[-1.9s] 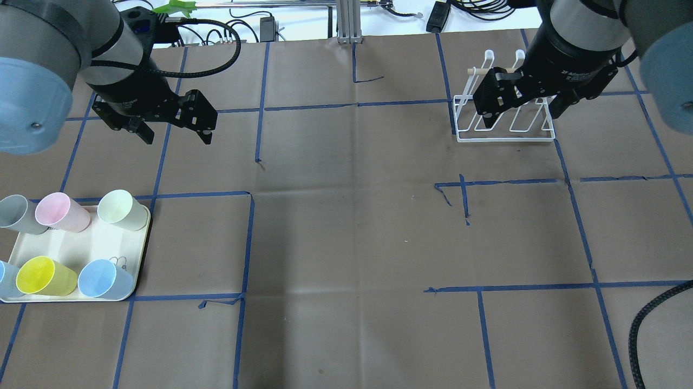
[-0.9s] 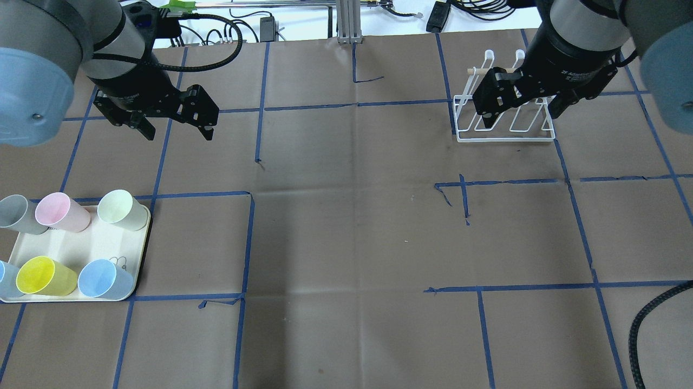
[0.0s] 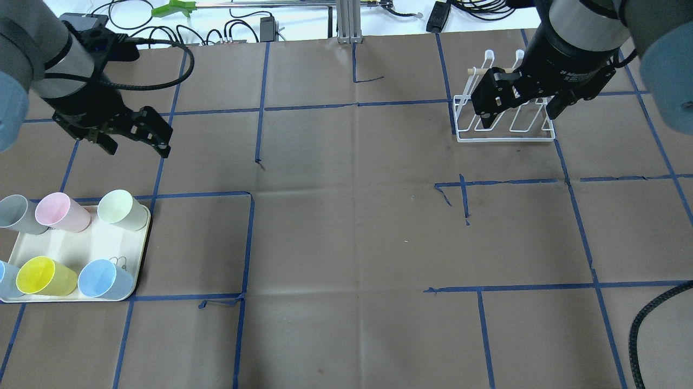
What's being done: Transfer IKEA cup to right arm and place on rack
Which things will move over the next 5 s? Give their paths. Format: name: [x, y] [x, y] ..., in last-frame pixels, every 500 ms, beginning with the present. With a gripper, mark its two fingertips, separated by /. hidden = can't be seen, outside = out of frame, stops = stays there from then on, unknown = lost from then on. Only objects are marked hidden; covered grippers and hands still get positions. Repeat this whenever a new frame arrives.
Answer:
pale greenish-white cup: [122, 211] [122, 211] [122, 211] [122, 211] [122, 211] [122, 211] [121, 213] [112, 217] [92, 192] [105, 127] [153, 75]
robot's left gripper: [117, 151]/[166, 154] [66, 171]/[111, 175] [73, 178]/[116, 181] [97, 189]/[137, 191] [112, 201]/[150, 202] [120, 216]/[155, 216] [127, 216]/[147, 216] [125, 216]/[126, 216] [105, 189]/[107, 189] [111, 119]/[112, 119] [158, 73]/[159, 73]
robot's right gripper: [486, 123]/[545, 116] [486, 123]/[545, 116] [485, 123]/[544, 115] [483, 107]/[544, 103] [469, 68]/[528, 76] [450, 55]/[502, 77] [434, 59]/[474, 93] [425, 70]/[450, 115] [425, 83]/[438, 131] [423, 85]/[435, 133] [407, 73]/[419, 122]

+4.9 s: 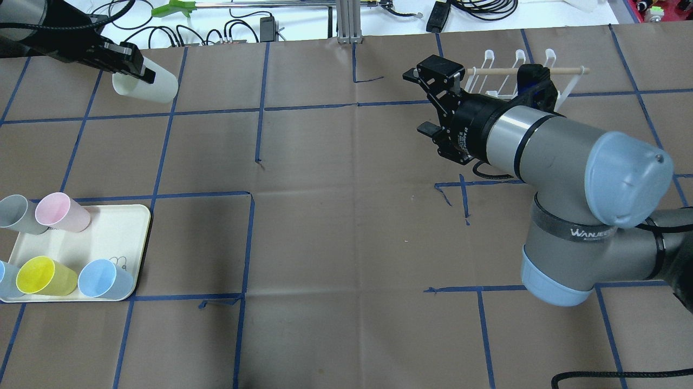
pale greenish-white cup: [145, 81] [191, 47] [229, 45] [253, 60] [274, 68] [290, 69] [306, 75] [317, 81] stops
robot's left gripper: [151, 79]/[152, 79] [191, 48]/[191, 48] [226, 55]/[227, 56] [257, 79]/[258, 80] [276, 80]/[277, 81] [289, 81]/[289, 82] [307, 88]/[308, 89] [317, 94]/[318, 95] stops
robot's right gripper: [408, 75]/[421, 124] [401, 66]/[413, 116] [400, 65]/[410, 116] [399, 64]/[408, 115] [387, 68]/[392, 118] [367, 68]/[371, 118] [341, 59]/[346, 109] [333, 57]/[339, 106] [329, 57]/[335, 106] [321, 66]/[329, 113] [319, 61]/[327, 109]

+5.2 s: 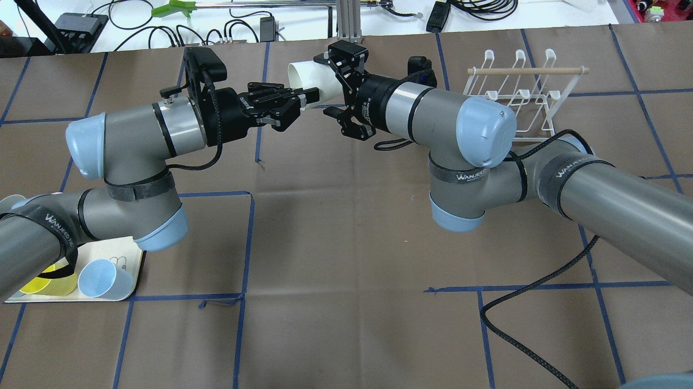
pale greenish-white cup: [318, 82] [319, 81] [319, 82] [319, 83] [319, 83] [321, 81] [327, 77] [374, 53] [442, 28] [504, 8] [518, 6]
robot's left gripper: [318, 92]/[318, 93] [318, 92]/[318, 92] [320, 92]/[320, 93] [320, 92]/[321, 92] [317, 89]/[323, 93] [302, 83]/[324, 99] [263, 78]/[285, 93] [229, 67]/[252, 76] [218, 73]/[250, 68] [216, 100]/[256, 93] [190, 129]/[238, 124]
robot's right gripper: [319, 60]/[327, 108] [319, 54]/[327, 103] [318, 56]/[325, 101] [315, 61]/[321, 98] [315, 61]/[322, 97] [315, 61]/[321, 97] [326, 52]/[331, 88] [373, 28]/[383, 58] [431, 10]/[455, 24] [489, 2]/[520, 4] [500, 7]/[531, 4]

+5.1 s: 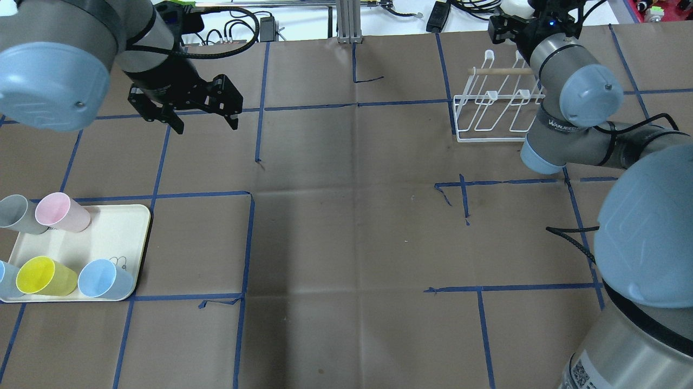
pale greenish-white cup: [518, 6] [496, 17] [488, 25] [488, 33] [486, 46] [484, 59] [483, 67] stops
light blue cup: [105, 280] [105, 280] [105, 280] [105, 280] [105, 280] [105, 280] [105, 280] [105, 280] [104, 279] [98, 275] [92, 271]
robot's left gripper: [184, 131]/[234, 126] [162, 141]/[216, 138] [136, 149]/[189, 147] [72, 198]/[123, 201] [49, 245]/[97, 249] [58, 246]/[103, 250] [84, 259]/[126, 262] [101, 273]/[141, 276] [101, 284]/[139, 284] [100, 284]/[130, 284] [107, 273]/[107, 273]
robot's right gripper: [497, 10]/[529, 6] [473, 20]/[503, 15] [469, 30]/[497, 25] [470, 33]/[498, 28] [471, 39]/[500, 34] [471, 43]/[502, 38] [470, 38]/[510, 32] [476, 9]/[519, 1] outside outside/[459, 3] [403, 10]/[424, 45]

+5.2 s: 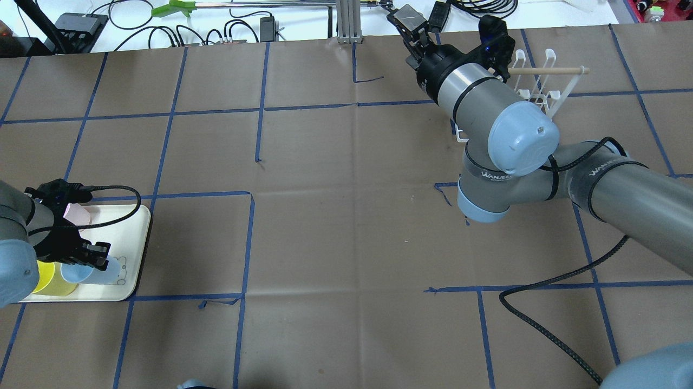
light blue cup: [90, 269] [87, 202] [84, 134] [145, 93] [213, 55] [249, 54] [288, 61] [304, 62] [312, 63] [319, 65] [325, 67]
robot's left gripper: [104, 266]/[105, 266] [79, 214]/[80, 214] [87, 132]/[88, 132] [153, 70]/[154, 70] [215, 53]/[215, 53] [246, 62]/[247, 62] [289, 73]/[289, 74] [304, 72]/[305, 72] [315, 79]/[315, 79] [327, 82]/[328, 83] [328, 82]/[328, 83]
robot's right gripper: [394, 15]/[410, 55] [384, 19]/[394, 63] [384, 22]/[393, 66] [385, 21]/[395, 65] [382, 21]/[390, 67] [378, 24]/[381, 71] [381, 25]/[384, 72] [382, 28]/[385, 74] [391, 35]/[388, 82] [373, 38]/[373, 85] [351, 40]/[357, 85]

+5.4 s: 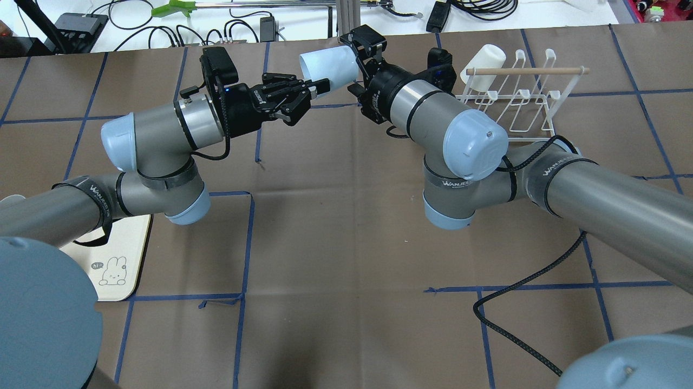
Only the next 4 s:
light blue cup: [329, 68] [329, 68] [329, 67] [329, 66] [329, 66] [328, 66] [341, 61] [396, 46] [471, 32]
robot's left gripper: [328, 82]/[329, 83] [328, 82]/[329, 82] [330, 81]/[331, 81] [331, 80]/[331, 81] [326, 73]/[331, 78] [315, 68]/[333, 84] [265, 65]/[279, 84] [233, 60]/[246, 72] [223, 61]/[243, 57]
robot's right gripper: [346, 39]/[352, 84] [336, 37]/[343, 82] [333, 36]/[340, 78] [331, 40]/[336, 72] [331, 41]/[336, 73] [329, 42]/[334, 74] [339, 35]/[344, 67] [397, 12]/[407, 39] [466, 4]/[489, 14]

